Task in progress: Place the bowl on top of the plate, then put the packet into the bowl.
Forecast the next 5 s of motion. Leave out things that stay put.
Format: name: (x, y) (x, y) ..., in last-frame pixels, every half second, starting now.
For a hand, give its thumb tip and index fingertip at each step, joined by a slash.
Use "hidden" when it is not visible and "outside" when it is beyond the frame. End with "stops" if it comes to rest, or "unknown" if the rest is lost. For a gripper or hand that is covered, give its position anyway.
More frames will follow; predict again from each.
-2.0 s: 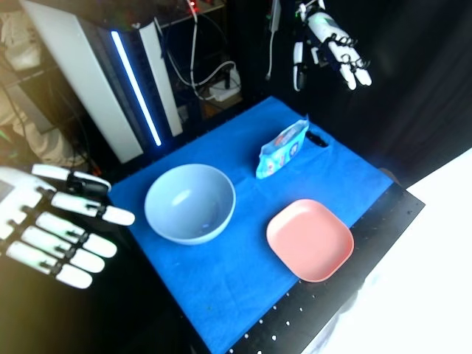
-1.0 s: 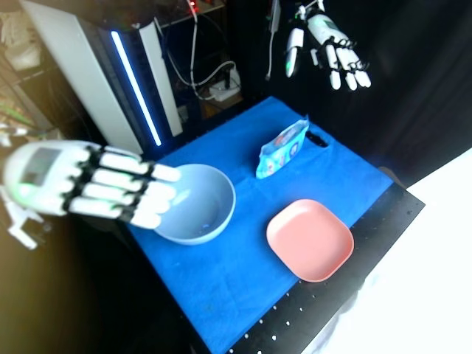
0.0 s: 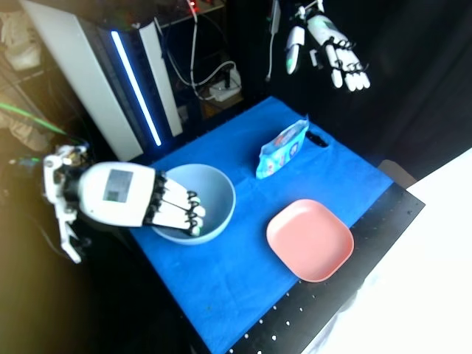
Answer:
light blue bowl: (190, 204) (188, 222) (192, 211) (223, 206) (268, 212) (313, 216) (324, 223) (319, 237) (316, 231) stops
left white robot hand: (168, 192)/(198, 199) (168, 199)/(199, 196) (168, 190)/(201, 191) (192, 185)/(225, 189) (234, 190)/(261, 195) (277, 190)/(295, 191) (287, 198)/(301, 199) (288, 198)/(304, 204) (296, 185)/(316, 210) (299, 184)/(337, 201) (258, 165)/(305, 180)
right white robot hand: (290, 73)/(339, 87) (289, 74)/(337, 88) (289, 75)/(337, 89) (290, 75)/(338, 89) (292, 74)/(339, 88) (292, 73)/(339, 88) (292, 73)/(339, 88) (292, 72)/(339, 88) (292, 73)/(339, 88) (291, 74)/(338, 89) (281, 89)/(333, 106)

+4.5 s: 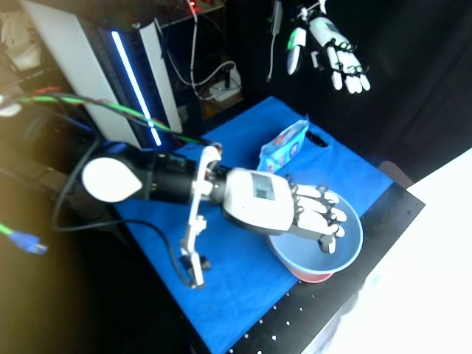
blue plastic packet: (282, 148) (282, 148) (282, 148) (282, 148) (286, 145) (301, 137) (328, 144) (331, 179) (329, 210) (332, 225) (335, 227)
left white robot hand: (299, 184)/(337, 201) (258, 165)/(305, 180) (216, 146)/(273, 159) (196, 137)/(253, 150) (192, 139)/(246, 155) (190, 147)/(242, 167) (192, 150)/(243, 167) (194, 151)/(246, 170) (195, 156)/(247, 175) (195, 158)/(247, 176) (183, 159)/(230, 183)
right white robot hand: (291, 74)/(338, 89) (281, 89)/(333, 106) (271, 104)/(329, 122) (271, 126)/(313, 152) (283, 135)/(300, 159) (304, 125)/(310, 149) (328, 130)/(337, 158) (327, 162)/(339, 195) (318, 190)/(348, 226) (311, 185)/(374, 225) (305, 143)/(392, 165)

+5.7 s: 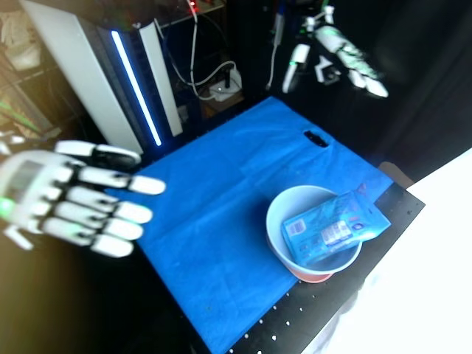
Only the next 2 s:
left white robot hand: (139, 160)/(164, 187) (93, 185)/(77, 235) (93, 189)/(79, 233) (85, 140)/(98, 158) (77, 92)/(118, 83)
right white robot hand: (285, 91)/(361, 87) (277, 83)/(355, 80) (275, 81)/(355, 87) (280, 53)/(368, 58) (285, 24)/(382, 28)

